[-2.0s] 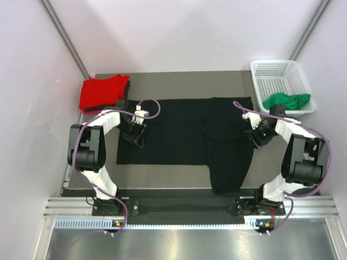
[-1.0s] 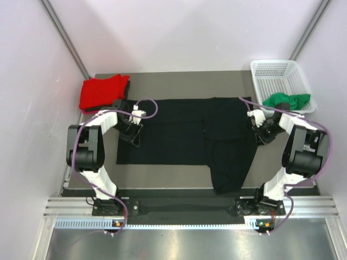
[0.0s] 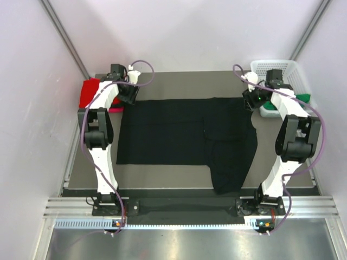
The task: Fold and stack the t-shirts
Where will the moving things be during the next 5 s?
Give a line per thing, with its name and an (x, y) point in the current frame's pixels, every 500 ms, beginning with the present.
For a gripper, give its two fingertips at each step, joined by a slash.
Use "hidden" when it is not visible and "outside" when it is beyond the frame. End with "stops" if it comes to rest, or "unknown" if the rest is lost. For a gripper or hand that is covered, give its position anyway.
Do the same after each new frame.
robot's left gripper: (128, 100)/(134, 103) (131, 96)/(138, 101) (132, 100)/(135, 103) (133, 101)/(135, 103) (134, 102)/(134, 103) (134, 102)/(134, 102) (134, 99)/(134, 99) (136, 96)/(136, 96) (136, 86)/(141, 90) (144, 108)/(150, 113) (155, 130)/(160, 135)
robot's right gripper: (245, 107)/(251, 103) (243, 101)/(249, 96) (241, 98)/(247, 93) (238, 102)/(246, 96) (240, 102)/(246, 97) (242, 100)/(242, 100) (243, 98)/(243, 98) (244, 95)/(244, 95) (241, 98)/(247, 93) (232, 133)/(235, 127) (231, 165)/(232, 161)

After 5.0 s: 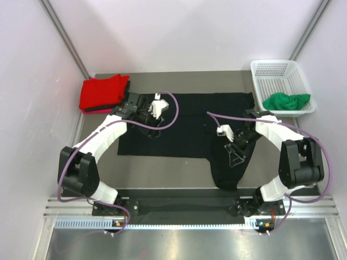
robot's left gripper: (154, 130)/(159, 135) (142, 121)/(148, 125) (139, 118)/(145, 122) (138, 116)/(144, 120) (135, 112)/(142, 117) (133, 112)/(140, 116) (126, 114)/(132, 119) (123, 113)/(129, 118) (122, 109)/(129, 114) (122, 106)/(129, 111) (123, 104)/(130, 109)
robot's right gripper: (231, 166)/(232, 161) (226, 172)/(227, 168) (226, 175)/(226, 172) (223, 171)/(223, 171) (210, 171)/(209, 165) (231, 166)/(230, 163) (234, 184)/(232, 179) (237, 188)/(234, 183) (233, 191)/(229, 186) (234, 191)/(229, 185) (232, 186)/(230, 182)

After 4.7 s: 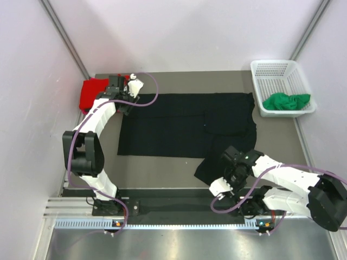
black t-shirt: (193, 132) (193, 132) (193, 131) (192, 130) (192, 129) (192, 128) (192, 125) (189, 119) (189, 116) stops
robot's left gripper: (122, 106)/(129, 110) (123, 103)/(130, 108) (121, 130)/(125, 137) (118, 152)/(120, 158) (118, 152)/(120, 157) (119, 154)/(119, 154) (119, 137)/(119, 137) (119, 133)/(119, 133) (120, 122)/(120, 122) (119, 119)/(119, 119) (120, 118)/(120, 118)
robot's right gripper: (234, 189)/(229, 184) (230, 182)/(230, 182) (228, 171)/(228, 170) (228, 170)/(228, 170) (230, 169)/(230, 169) (235, 165)/(235, 165) (241, 145)/(241, 145) (242, 117)/(242, 116) (237, 101)/(237, 101) (233, 93)/(233, 92) (231, 91)/(231, 91)

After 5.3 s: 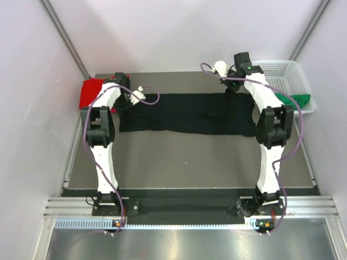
robot's left gripper: (120, 116)/(120, 116) (119, 113)/(120, 114) (121, 109)/(125, 113) (128, 127)/(132, 131) (128, 128)/(130, 130) (127, 130)/(127, 130) (123, 132)/(123, 132) (118, 131)/(120, 134) (125, 123)/(127, 125) (128, 129)/(130, 130) (128, 130)/(130, 131)
robot's right gripper: (230, 89)/(230, 89) (228, 89)/(231, 86) (240, 105)/(246, 98) (244, 130)/(250, 124) (248, 131)/(249, 130) (252, 131)/(252, 131) (255, 131)/(255, 131) (256, 133)/(260, 130) (247, 119)/(251, 115) (233, 123)/(236, 120) (228, 119)/(231, 115)

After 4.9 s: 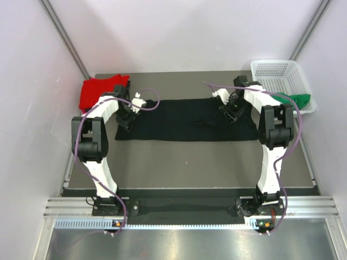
robot's right gripper: (229, 123)/(232, 119) (205, 93)/(209, 87) (236, 132)/(239, 124) (231, 126)/(235, 117) (225, 126)/(229, 118) (226, 125)/(227, 122) (225, 125)/(227, 120) (225, 130)/(227, 126) (224, 129)/(226, 125) (225, 128)/(226, 127) (215, 118)/(215, 116)

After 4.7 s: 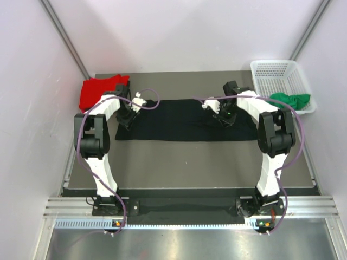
robot's left gripper: (127, 128)/(130, 129) (127, 127)/(130, 129) (128, 124)/(130, 126) (128, 124)/(130, 126) (127, 124)/(130, 126) (128, 125)/(130, 127) (128, 123)/(130, 124) (128, 123)/(130, 124) (126, 125)/(130, 131) (123, 135)/(126, 142) (122, 141)/(122, 141)
robot's right gripper: (224, 127)/(225, 125) (206, 108)/(207, 106) (220, 121)/(222, 114) (224, 127)/(226, 121) (225, 130)/(226, 124) (226, 124)/(226, 123) (216, 108)/(216, 108) (206, 114)/(208, 104) (233, 105)/(240, 97) (233, 110)/(239, 102) (235, 115)/(242, 106)

